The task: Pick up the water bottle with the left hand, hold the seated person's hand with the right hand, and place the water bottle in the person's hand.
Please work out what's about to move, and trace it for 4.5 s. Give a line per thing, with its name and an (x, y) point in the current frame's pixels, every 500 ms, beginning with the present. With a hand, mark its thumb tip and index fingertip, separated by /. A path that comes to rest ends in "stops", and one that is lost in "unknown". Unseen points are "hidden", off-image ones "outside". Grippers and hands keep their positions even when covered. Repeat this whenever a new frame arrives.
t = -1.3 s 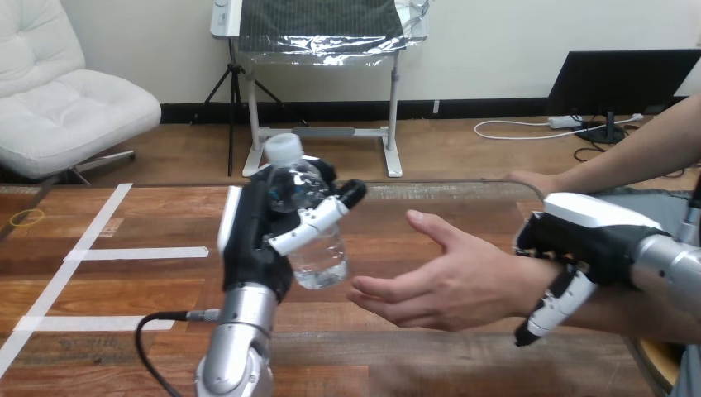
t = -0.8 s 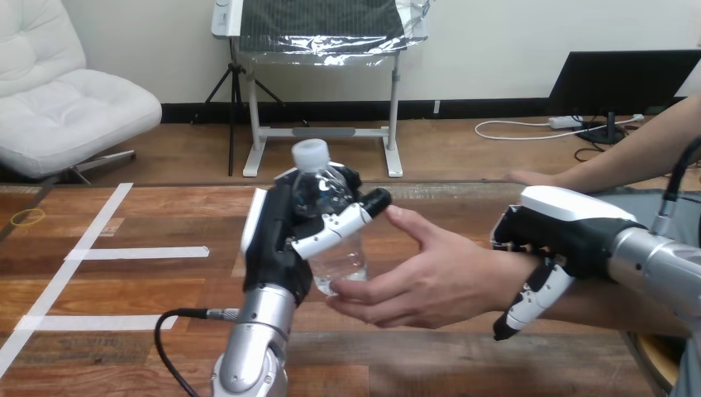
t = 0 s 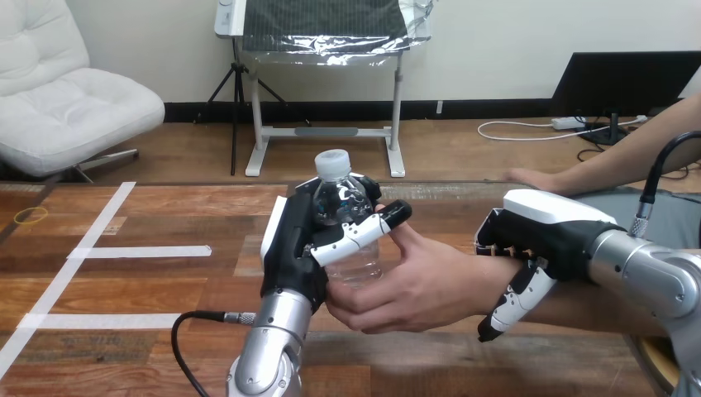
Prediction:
clear water bottle: (346, 223) (357, 217) (366, 212) (368, 211) (372, 210) (378, 211) (383, 212) (390, 203) (397, 195) (402, 189)
left robot hand: (405, 208)/(376, 190) (418, 207)/(389, 186) (429, 204)/(399, 183) (433, 202)/(403, 181) (437, 202)/(408, 179) (442, 203)/(416, 179) (447, 204)/(425, 178) (425, 184)/(415, 155) (404, 164)/(405, 133) (387, 148)/(396, 115)
right robot hand: (485, 334)/(481, 251) (483, 337)/(479, 253) (483, 337)/(480, 254) (485, 336)/(481, 254) (485, 334)/(480, 254) (485, 331)/(479, 254) (485, 328)/(478, 254) (483, 312)/(478, 240) (480, 297)/(478, 225) (478, 284)/(479, 214)
person's left hand: (379, 208)/(328, 287) (389, 204)/(336, 282) (401, 201)/(344, 278) (406, 200)/(347, 277) (410, 199)/(351, 276) (415, 199)/(356, 277) (419, 198)/(361, 277) (426, 191)/(365, 268) (432, 184)/(369, 258) (437, 179)/(372, 250)

